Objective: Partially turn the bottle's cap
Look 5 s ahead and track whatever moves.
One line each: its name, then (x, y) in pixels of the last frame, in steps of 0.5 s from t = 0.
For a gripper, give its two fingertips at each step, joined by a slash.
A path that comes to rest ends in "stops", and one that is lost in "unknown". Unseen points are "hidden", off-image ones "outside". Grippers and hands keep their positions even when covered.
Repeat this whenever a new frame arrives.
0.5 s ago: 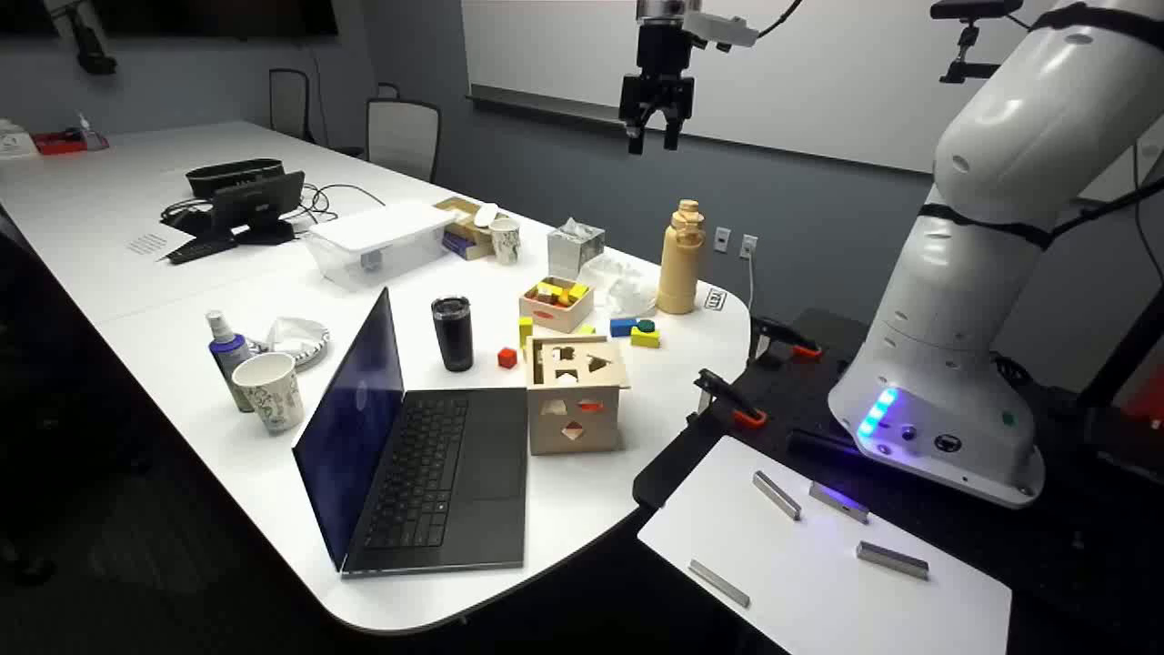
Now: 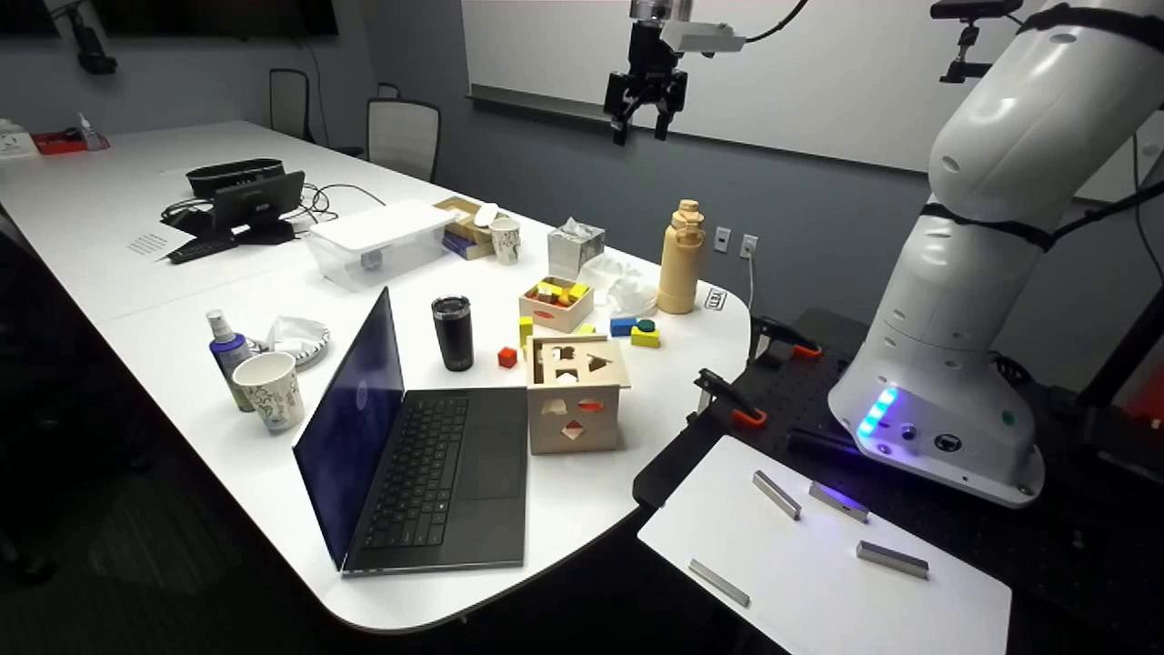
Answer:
gripper: (656, 139)/(619, 144) (666, 133)/(625, 137) (702, 145)/(661, 146) (717, 179)/(676, 180) (707, 195)/(668, 192) (702, 202)/(664, 197) (704, 204)/(666, 200) (698, 209)/(678, 207) (694, 206)/(676, 205) stops

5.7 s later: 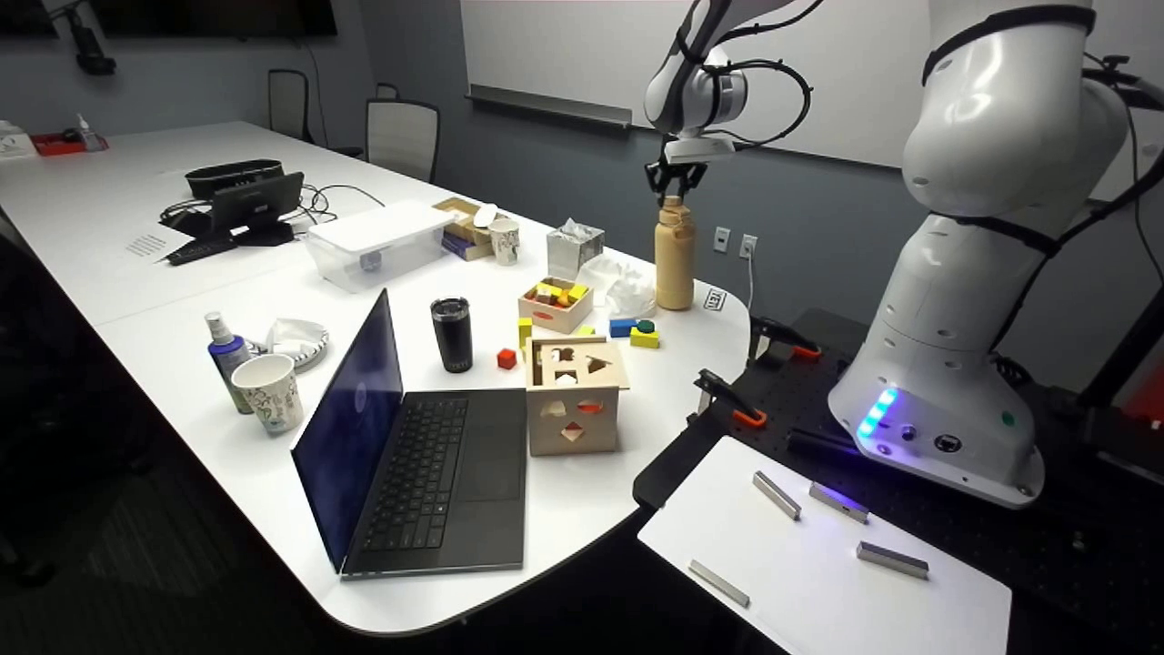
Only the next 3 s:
gripper: (678, 202)/(662, 204) (681, 201)/(666, 204) (675, 202)/(660, 205) (675, 202)/(660, 204) (686, 204)/(658, 209) (682, 190)/(649, 195) (686, 167)/(649, 169)

